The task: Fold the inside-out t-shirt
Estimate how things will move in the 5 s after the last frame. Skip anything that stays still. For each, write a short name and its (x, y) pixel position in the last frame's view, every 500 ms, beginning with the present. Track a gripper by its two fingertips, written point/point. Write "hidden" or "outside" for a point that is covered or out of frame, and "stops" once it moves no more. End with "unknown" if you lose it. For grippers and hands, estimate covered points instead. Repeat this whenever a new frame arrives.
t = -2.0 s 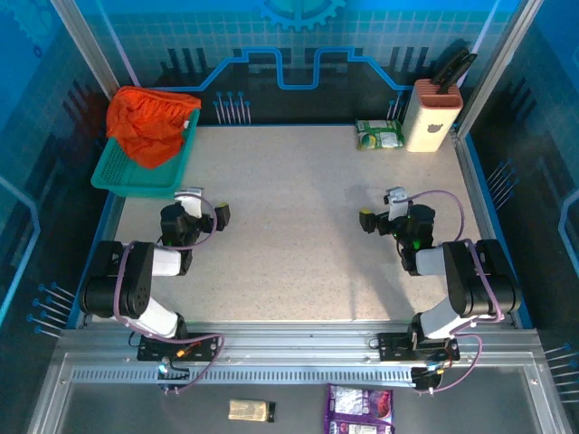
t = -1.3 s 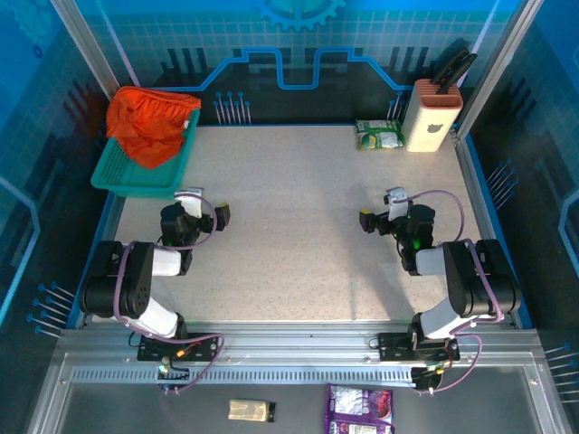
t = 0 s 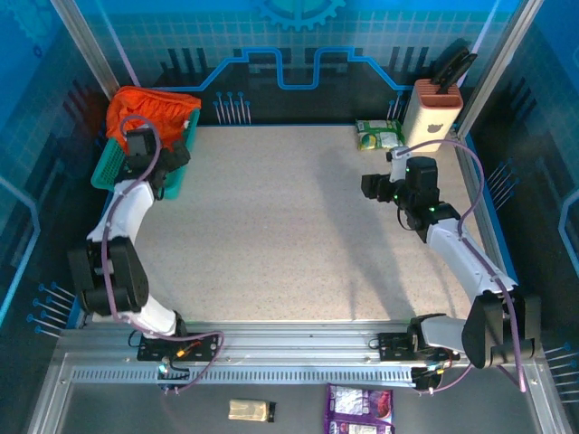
orange t-shirt: (150, 123) (150, 123) (150, 123) (152, 120) (154, 116) (161, 109) (187, 92) (316, 197) (339, 233) stops
robot's left gripper: (149, 165)/(178, 150) (149, 164)/(168, 146) (146, 157)/(159, 138) (153, 166)/(156, 159) (159, 158)/(159, 158) (143, 108)/(143, 108) (188, 29)/(189, 29) (289, 112)/(299, 110) (257, 168)/(272, 162) (216, 180)/(232, 174) (205, 161)/(220, 155)
robot's right gripper: (366, 178)/(389, 175) (359, 191)/(380, 191) (357, 197)/(380, 198) (356, 198)/(378, 201) (357, 196)/(379, 199) (356, 193)/(378, 195) (366, 188)/(390, 189) (373, 193)/(399, 196) (357, 209)/(377, 211) (314, 216)/(332, 214) (312, 209)/(326, 207)

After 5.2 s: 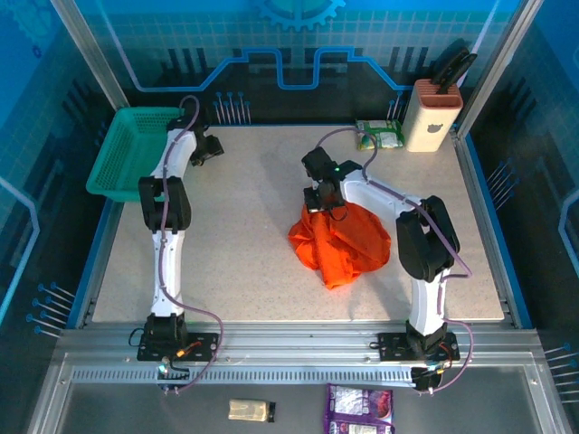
orange t-shirt: (339, 234) (321, 194) (304, 160) (321, 221) (321, 221) (321, 221) (318, 224) (315, 227) stops
robot's left gripper: (201, 161)/(216, 155) (220, 148)/(232, 138) (206, 130)/(219, 120) (257, 186)/(272, 181) (285, 246)/(300, 247) (278, 262)/(285, 263) (250, 234)/(250, 234) (260, 232)/(260, 232) (259, 226)/(259, 226) (251, 225)/(257, 224) (274, 220)/(292, 221)
robot's right gripper: (316, 207)/(317, 207) (301, 136)/(302, 136) (337, 99)/(338, 99) (381, 215)/(392, 218) (332, 246)/(349, 243) (334, 251)/(335, 251) (329, 201)/(330, 201) (338, 203)/(348, 202) (326, 241)/(342, 232) (329, 218)/(330, 217) (311, 211)/(311, 211)

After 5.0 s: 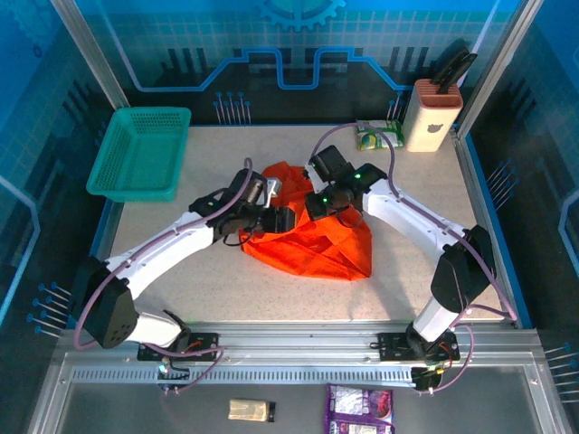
orange t-shirt: (311, 227) (309, 226) (309, 226) (309, 225) (310, 225) (311, 220) (310, 220) (305, 212) (299, 204) (295, 201) (294, 202)
robot's left gripper: (274, 220)/(291, 221) (275, 215)/(299, 218) (274, 207)/(304, 214) (276, 203)/(306, 214) (259, 187)/(286, 196) (245, 186)/(262, 192) (256, 193)/(257, 193) (253, 88)/(254, 88) (248, 160)/(248, 160) (279, 221)/(293, 230) (310, 218)/(330, 229)
robot's right gripper: (311, 211)/(312, 210) (307, 211)/(308, 211) (312, 208)/(313, 208) (315, 208)/(316, 208) (329, 198)/(329, 198) (343, 189)/(344, 189) (358, 191)/(359, 191) (362, 83)/(363, 83) (365, 139)/(366, 139) (337, 203)/(337, 203) (332, 195)/(333, 195)

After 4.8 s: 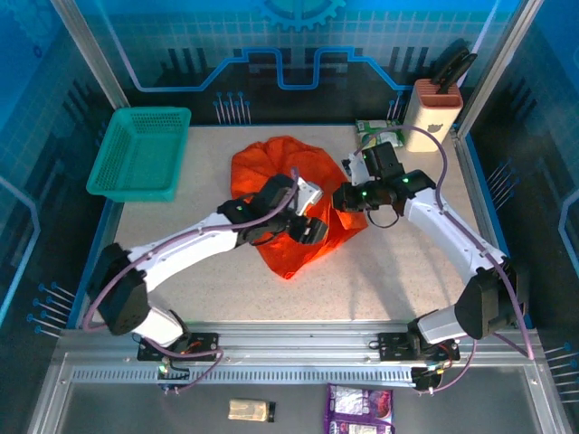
orange t-shirt: (295, 202) (293, 203) (297, 202) (300, 200) (300, 199) (300, 199) (301, 199) (302, 198) (297, 207) (287, 216) (294, 223)
robot's left gripper: (305, 215)/(323, 228) (310, 218)/(323, 224) (318, 220)/(318, 220) (309, 189)/(309, 189) (306, 192)/(306, 192) (301, 193)/(301, 194) (299, 197)/(299, 197) (299, 194)/(299, 194) (331, 199)/(331, 199) (329, 212)/(330, 212) (278, 180)/(278, 181)
robot's right gripper: (333, 203)/(334, 203) (335, 191)/(336, 191) (352, 188)/(353, 188) (347, 221)/(356, 221) (314, 249)/(315, 248) (299, 239)/(299, 239) (286, 247)/(286, 246) (303, 222)/(303, 221) (273, 212)/(282, 207) (265, 226)/(284, 214) (301, 232)/(302, 231)

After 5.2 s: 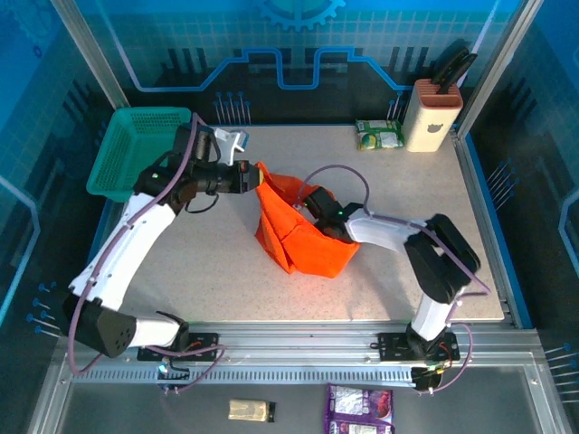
orange t-shirt: (302, 227) (305, 230) (303, 210) (299, 220) (297, 233) (297, 233) (306, 224) (314, 215) (308, 218) stops
robot's left gripper: (262, 177)/(262, 177) (261, 199)/(261, 199) (237, 207)/(237, 206) (204, 205)/(204, 205) (218, 182)/(229, 176) (278, 223)/(294, 223) (289, 251)/(300, 254) (241, 226)/(246, 227) (254, 226)/(268, 228) (251, 245)/(266, 246) (251, 247)/(263, 248)
robot's right gripper: (308, 239)/(309, 238) (305, 212)/(305, 211) (337, 180)/(338, 179) (378, 202)/(379, 202) (346, 217)/(364, 218) (333, 208)/(351, 207) (348, 196)/(349, 196) (383, 210)/(385, 210) (350, 228)/(368, 230) (332, 240)/(355, 244) (340, 239)/(340, 239)

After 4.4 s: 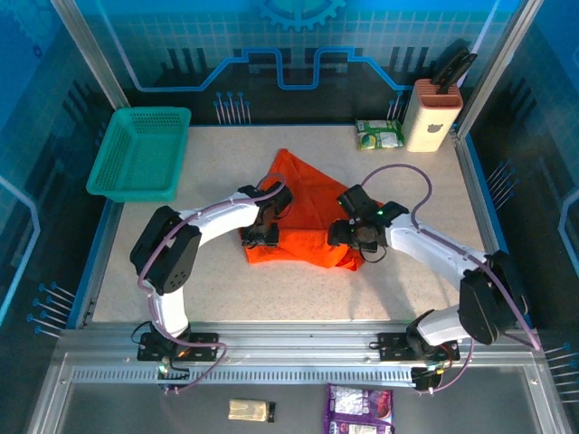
orange t-shirt: (308, 218) (308, 217) (311, 215) (327, 205) (357, 199) (354, 210) (352, 221) (355, 213) (346, 208) (319, 207) (294, 222)
robot's left gripper: (253, 243)/(267, 244) (250, 248)/(264, 249) (249, 237)/(250, 237) (243, 195)/(243, 195) (246, 180)/(246, 180) (288, 209)/(298, 207) (297, 214)/(309, 215) (301, 221)/(301, 221) (249, 135)/(249, 135) (216, 128)/(216, 127) (211, 178)/(211, 178)
robot's right gripper: (335, 239)/(359, 243) (337, 241)/(341, 241) (341, 231)/(342, 231) (351, 190)/(352, 191) (370, 168)/(371, 168) (356, 179)/(357, 179) (358, 200)/(359, 200) (367, 202)/(368, 202) (402, 173)/(403, 174) (396, 158)/(396, 158) (345, 213)/(357, 213)

